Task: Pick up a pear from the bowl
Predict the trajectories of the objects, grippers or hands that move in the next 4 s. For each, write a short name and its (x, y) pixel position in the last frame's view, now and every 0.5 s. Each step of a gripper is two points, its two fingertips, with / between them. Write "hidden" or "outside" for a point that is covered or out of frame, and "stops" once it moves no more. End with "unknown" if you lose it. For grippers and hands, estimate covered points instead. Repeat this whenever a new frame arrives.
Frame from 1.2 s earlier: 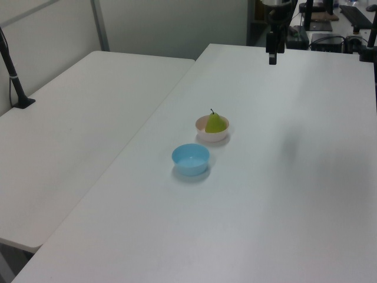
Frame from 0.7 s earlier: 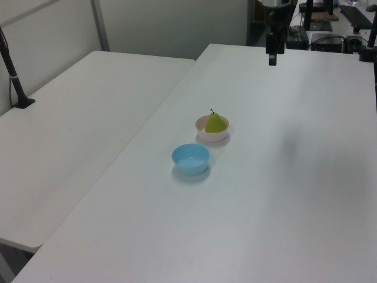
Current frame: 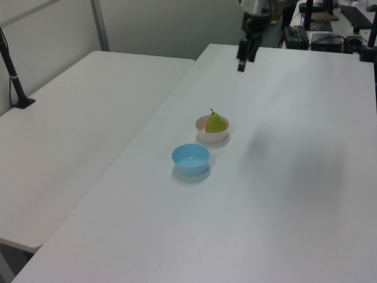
green pear: (216, 124) (216, 124) (216, 124) (216, 124) (216, 122) (221, 111) (260, 111) (268, 129) (269, 133)
gripper: (249, 64)/(239, 72) (217, 105)/(208, 117) (217, 112)/(209, 123) (218, 117)/(212, 128) (217, 118)/(212, 128) (222, 100)/(217, 110) (260, 104)/(259, 113) (266, 121)/(266, 131) (266, 115)/(265, 128)

